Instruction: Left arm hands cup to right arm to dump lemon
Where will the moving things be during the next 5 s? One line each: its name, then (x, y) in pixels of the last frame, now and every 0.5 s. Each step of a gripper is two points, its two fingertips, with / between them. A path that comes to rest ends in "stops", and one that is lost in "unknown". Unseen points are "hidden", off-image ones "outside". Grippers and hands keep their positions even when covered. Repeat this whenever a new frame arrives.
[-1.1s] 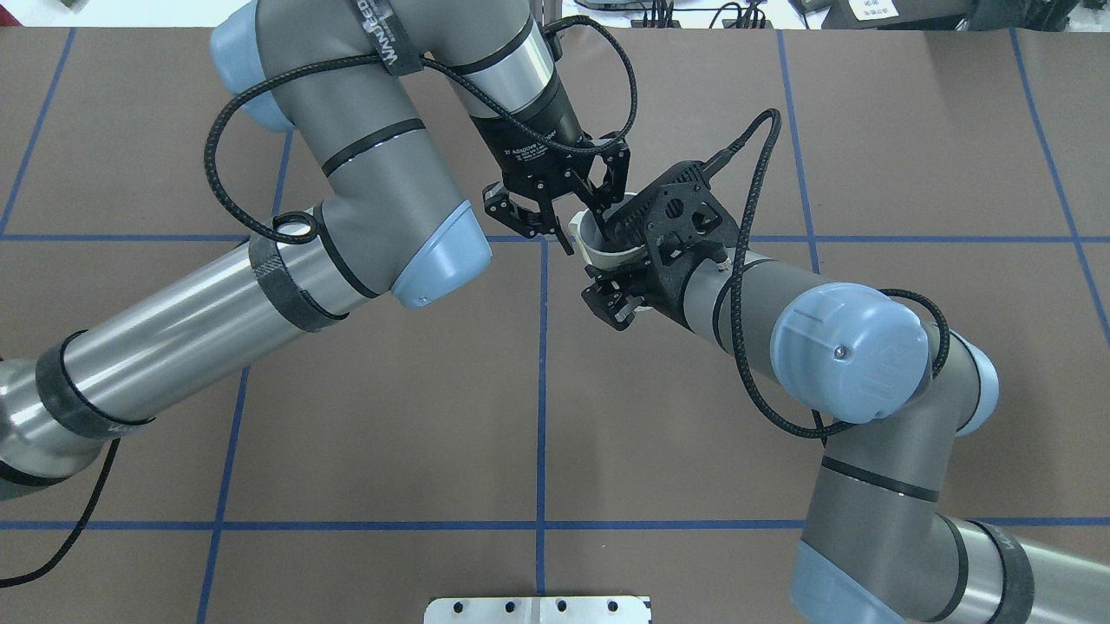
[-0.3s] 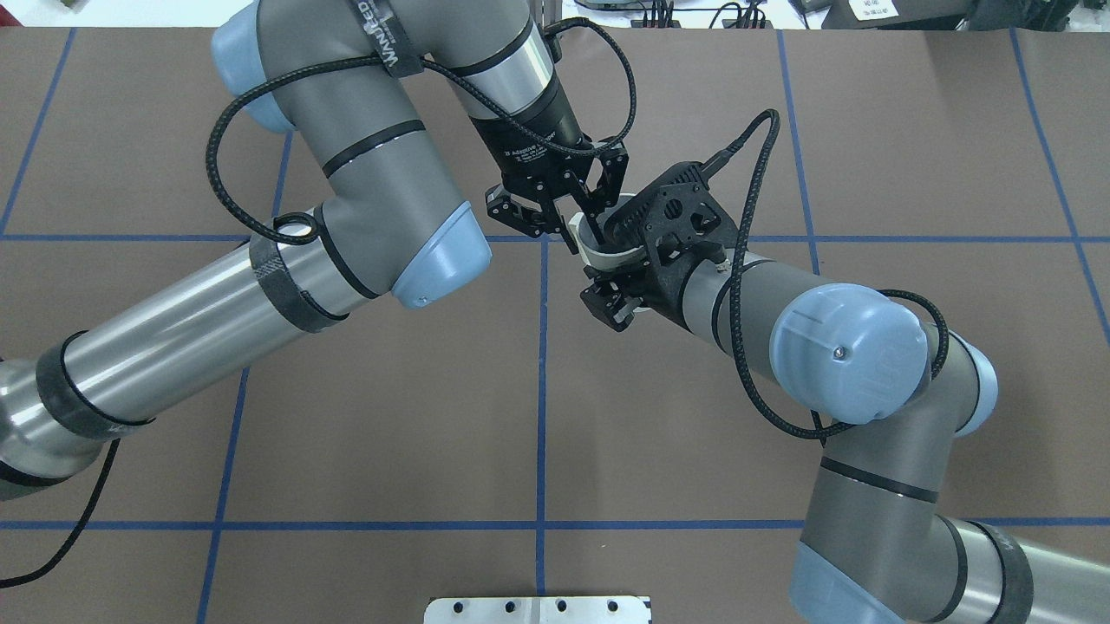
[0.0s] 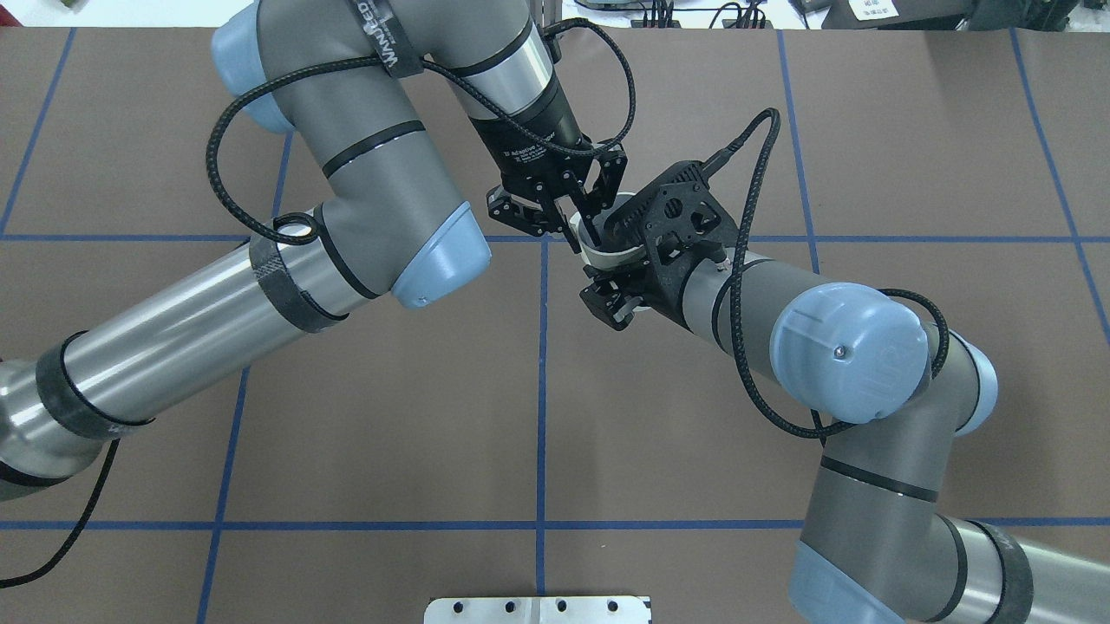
white cup: (612, 258) (614, 255) (614, 253) (613, 251) (610, 243) (604, 229) (595, 211) (559, 165) (493, 115) (341, 123) (183, 202)
robot's left gripper: (579, 244)/(598, 236) (583, 242)/(592, 239) (585, 240)/(590, 239) (584, 240)/(588, 238) (579, 234)/(583, 233) (571, 227)/(574, 225) (558, 206)/(562, 204) (526, 163)/(529, 161) (457, 105)/(460, 103) (299, 112)/(303, 111) (113, 212)/(117, 212)
robot's right gripper: (594, 271)/(650, 226) (593, 270)/(649, 224) (589, 274)/(652, 222) (589, 273)/(652, 222) (589, 274)/(652, 223) (588, 275)/(651, 223) (589, 275)/(651, 223) (591, 273)/(654, 222) (676, 210)/(741, 165) (851, 141)/(921, 100) (985, 118)/(1063, 95)

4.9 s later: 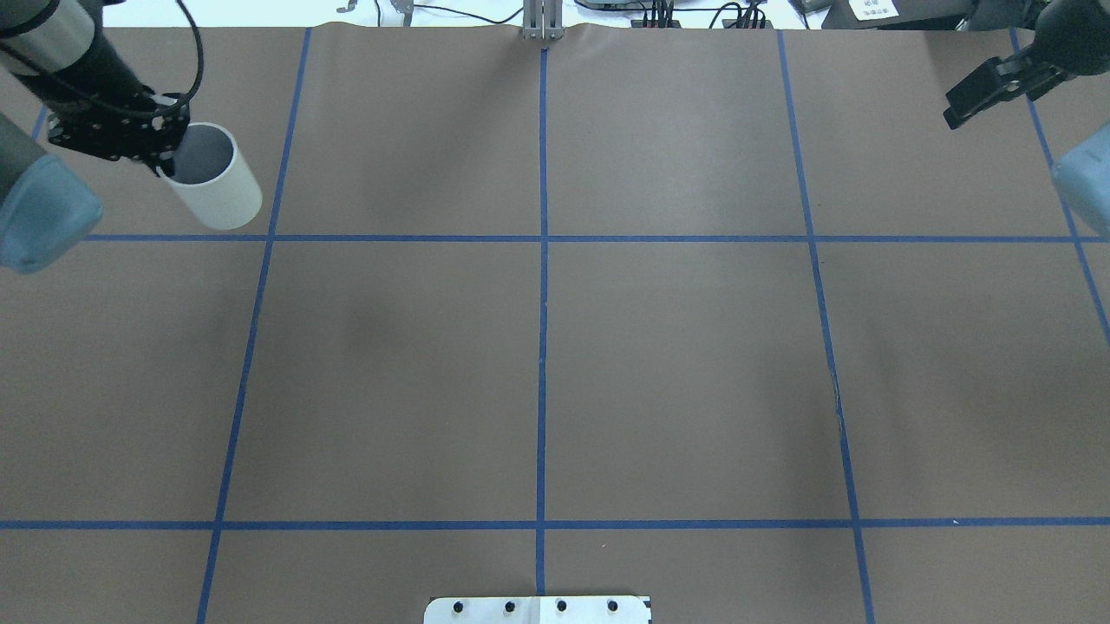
white cup: (213, 175) (98, 276) (82, 307) (95, 317) stops
robot's left gripper: (164, 178)/(168, 177) (42, 279)/(46, 279) (42, 307)/(45, 307) (44, 318)/(70, 314) outside/(31, 274) outside outside outside outside outside outside
robot's right gripper: (959, 119)/(1034, 91) (1012, 126)/(1094, 108) (1014, 129)/(1095, 112) (1028, 120)/outside (1037, 125)/outside outside outside outside outside outside outside

